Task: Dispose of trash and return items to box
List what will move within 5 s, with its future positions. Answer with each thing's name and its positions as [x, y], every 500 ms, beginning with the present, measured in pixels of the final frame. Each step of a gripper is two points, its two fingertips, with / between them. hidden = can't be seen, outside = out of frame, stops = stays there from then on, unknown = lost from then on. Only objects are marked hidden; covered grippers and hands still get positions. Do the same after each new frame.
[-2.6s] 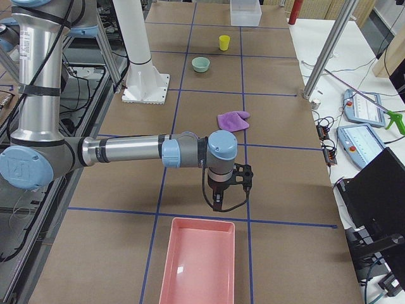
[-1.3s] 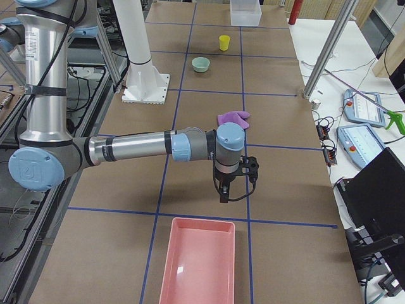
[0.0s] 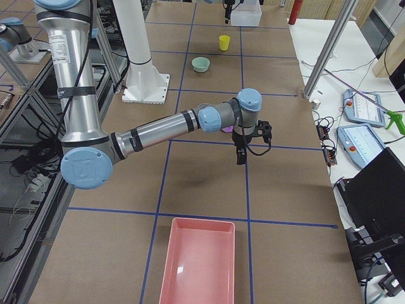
yellow cup: [224, 42] [224, 42] [224, 42] [226, 37] [229, 30] [231, 24] [233, 17] [235, 10] [236, 4] stops
robot's left gripper: [224, 14]/[222, 19] [225, 21]/[223, 26] [225, 28]/[223, 32] [223, 32]/[222, 34] [223, 28]/[223, 28] [231, 4]/[231, 4] outside outside outside outside outside

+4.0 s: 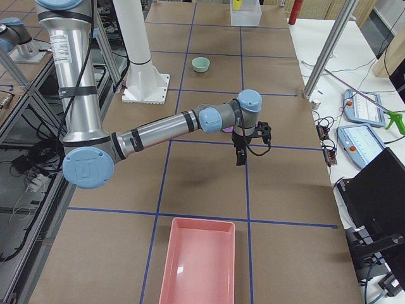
robot's left gripper: outside outside outside outside outside [216, 5]/[214, 10] [202, 28]/[198, 34] [203, 43]/[199, 49] [202, 51]/[199, 56] [200, 55]/[200, 55] [206, 45]/[206, 45]

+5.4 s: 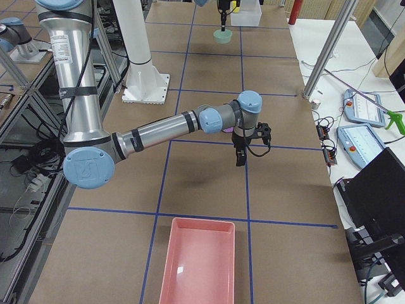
pale green bowl: [223, 36] [231, 27] [240, 15] [248, 6] [248, 9] [248, 11] hidden hidden hidden hidden hidden
robot's left gripper: [219, 25]/[219, 25] [235, 1]/[235, 1] outside outside outside [241, 2]/[241, 3] outside outside outside outside outside
robot's right gripper: [236, 149]/[239, 166] [236, 149]/[239, 166] [236, 149]/[239, 166] [237, 148]/[240, 165] [238, 148]/[240, 165] [238, 147]/[241, 164] [239, 146]/[241, 163] [240, 145]/[242, 162] [241, 135]/[242, 151] [238, 115]/[238, 128] [233, 110]/[233, 121]

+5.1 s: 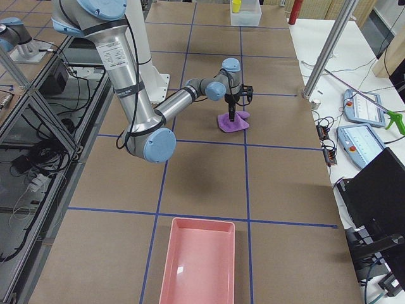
purple cloth: [233, 121] [233, 122] [235, 121] [238, 122] [233, 140] [215, 188] [204, 227] [206, 244] [206, 244] [206, 240] [206, 244]
robot's right gripper: [233, 111]/[233, 122] [234, 117]/[234, 121] [237, 115]/[237, 116] [238, 111]/[238, 111] [234, 136]/[234, 136] [218, 185]/[218, 186] [205, 219]/[205, 220] [208, 238]/[208, 239] [209, 236]/[209, 237] [212, 224]/[212, 230] [221, 199]/[222, 222]

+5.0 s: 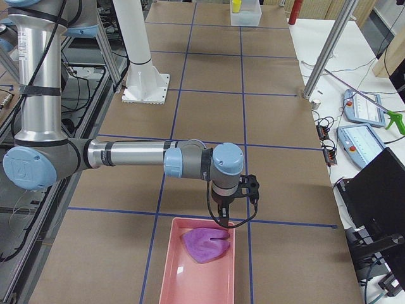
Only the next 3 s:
robot's right gripper: [221, 200]/[222, 222] [222, 194]/[225, 217] [225, 191]/[228, 214] [227, 193]/[232, 216] stops

